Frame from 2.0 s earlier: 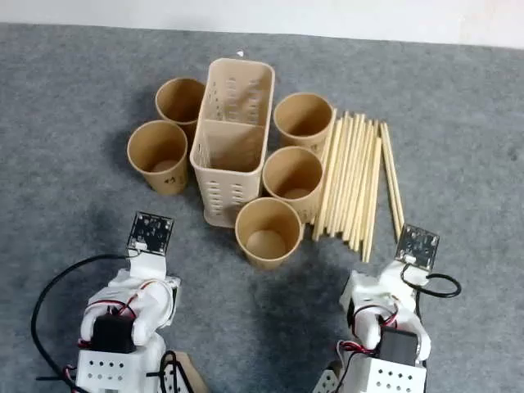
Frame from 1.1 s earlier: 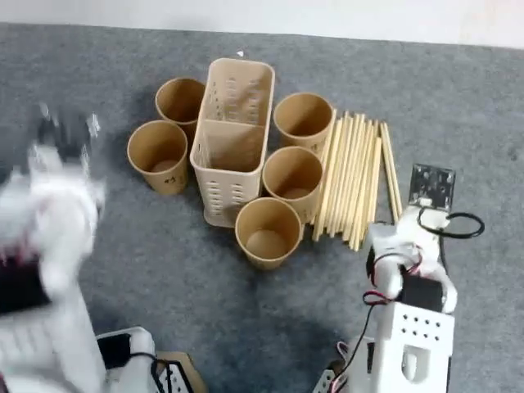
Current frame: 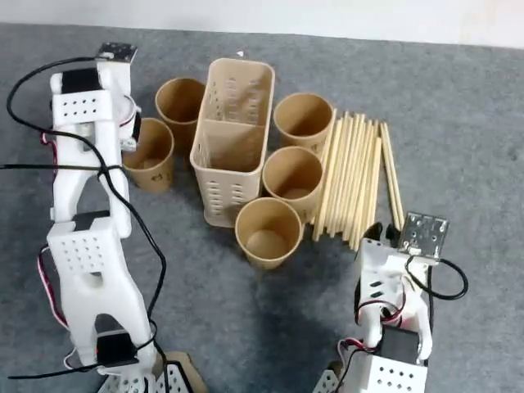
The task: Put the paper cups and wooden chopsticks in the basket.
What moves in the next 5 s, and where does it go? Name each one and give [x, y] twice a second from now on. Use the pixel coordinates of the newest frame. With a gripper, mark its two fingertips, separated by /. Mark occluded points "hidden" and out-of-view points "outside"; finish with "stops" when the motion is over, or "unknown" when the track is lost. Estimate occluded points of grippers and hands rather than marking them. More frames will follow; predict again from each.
brown paper cup: [149, 155] [140, 117] [166, 67] [242, 73] [245, 88] [240, 96] stops
brown paper cup: [184, 114] [184, 114] [184, 114] [184, 114] [184, 114] [184, 114] [185, 114] [178, 111] [173, 54] [240, 53] [241, 76]
left gripper: [124, 146]/[131, 145] [111, 117]/[117, 117] [129, 70]/[135, 71] [209, 75]/[215, 76] [210, 86]/[221, 88] [151, 88]/[170, 87] [141, 100]/[161, 98] [150, 105]/[161, 104] [141, 55]/[147, 56] [202, 56]/[209, 57] [202, 67]/[231, 73]
right gripper: [378, 222]/[391, 224] [375, 221]/[386, 223] [375, 221]/[386, 223] [375, 221]/[386, 223] [374, 221]/[385, 223] [369, 221]/[380, 222] [367, 221]/[378, 222] stops

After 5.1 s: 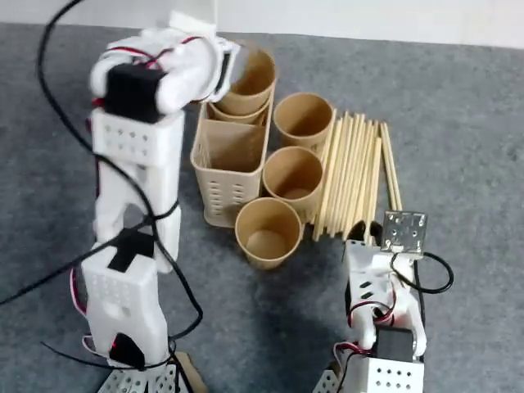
brown paper cup: [292, 184] [292, 184] [292, 184] [292, 184] [292, 184] [297, 185] [311, 148] [290, 85] [244, 80] stops
left gripper: [202, 69]/[235, 76] [140, 84]/[165, 85] [122, 173]/[146, 177] [111, 226]/[131, 229] [117, 238]/[138, 241] stops
right gripper: [363, 221]/[374, 221] [359, 237]/[372, 237] [350, 204]/[366, 203] [313, 161]/[331, 158] [315, 171]/[332, 168] [319, 180]/[332, 178] [335, 149]/[342, 148] [319, 92]/[327, 90] [273, 83]/[280, 82] [272, 84]/[281, 82] [288, 81]/[301, 78]

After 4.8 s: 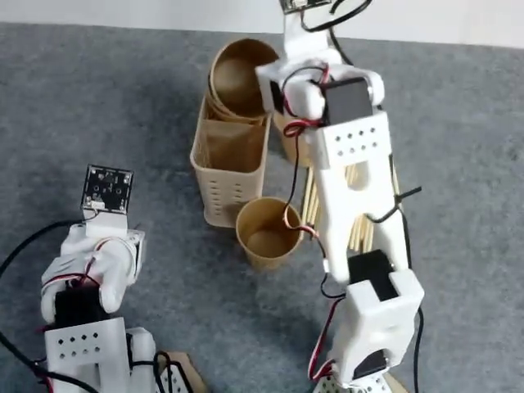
brown paper cup: [303, 129] [303, 129] [303, 129] [302, 134] [312, 71] [258, 75] [241, 77] [239, 79] stops
brown paper cup: [269, 233] [269, 233] [269, 233] [269, 233] [269, 233] [269, 233] [269, 233] [269, 233] [272, 230] [278, 225] [284, 220]
right gripper: [273, 84]/[282, 82] [310, 75]/[329, 73] [324, 100]/[345, 99] [322, 129]/[334, 128] [340, 76]/[348, 75] [287, 78]/[295, 76] [264, 83]/[279, 80] [287, 97]/[308, 94] [302, 126]/[321, 123] [306, 162]/[321, 159] [310, 198]/[320, 196]

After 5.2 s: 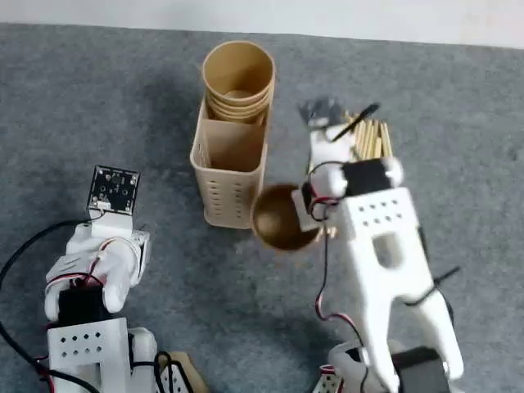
brown paper cup: [287, 218] [266, 132] [248, 59] [243, 45] [244, 59] [245, 74] [245, 82] stops
right gripper: [312, 213]/[320, 210] [296, 128]/[304, 125] [281, 53]/[291, 50] [274, 32]/[286, 28] [268, 56]/[282, 52] [262, 80]/[279, 76] [259, 97]/[278, 93] [259, 106]/[281, 100] [362, 113]/[386, 115] [377, 178]/[396, 181] [384, 197]/[400, 201]

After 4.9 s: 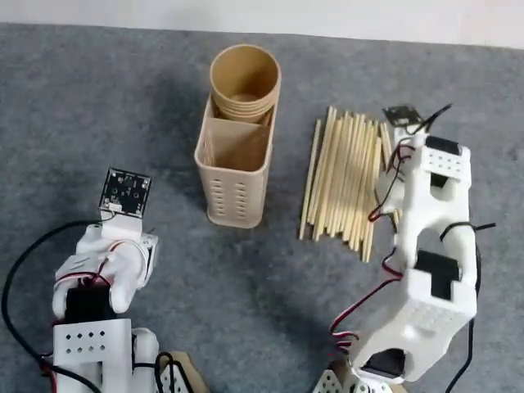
wooden chopstick: [391, 184] [391, 184] [366, 148] [314, 54] [273, 12] [256, 42] [243, 64] [226, 141] [223, 162] [223, 164] [223, 167]
right gripper: [383, 196]/[400, 200] [386, 202]/[400, 206] [363, 159]/[370, 160] [306, 48]/[314, 48] [264, 8]/[273, 6] [250, 47]/[260, 45] [237, 94]/[247, 92] [241, 123]/[264, 116] [286, 149]/[308, 144] [338, 175]/[357, 174] [391, 201]/[406, 204]

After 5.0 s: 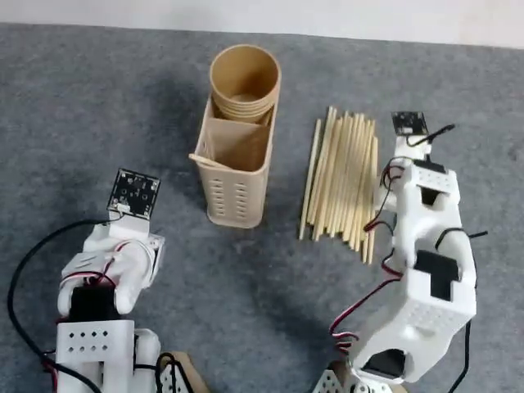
wooden chopstick: hidden hidden hidden [309, 69] [246, 67] [251, 95] [260, 133] [261, 141] stops
wooden chopstick: [373, 200] hidden hidden hidden [373, 200] [373, 200] hidden hidden [374, 189] [377, 163] [379, 138]
wooden chopstick: [368, 199] [368, 199] [368, 199] [368, 199] [368, 199] [368, 199] hidden hidden [370, 189] [372, 163] [375, 137]
right gripper: [391, 201]/[406, 204] [367, 164]/[380, 165] [342, 126]/[354, 127] [304, 107]/[314, 106] [245, 114]/[255, 111] [245, 123]/[258, 118] [286, 111]/[307, 104] [334, 171]/[354, 169] [364, 212]/[380, 213] [366, 195]/[380, 196] [367, 178]/[379, 178]

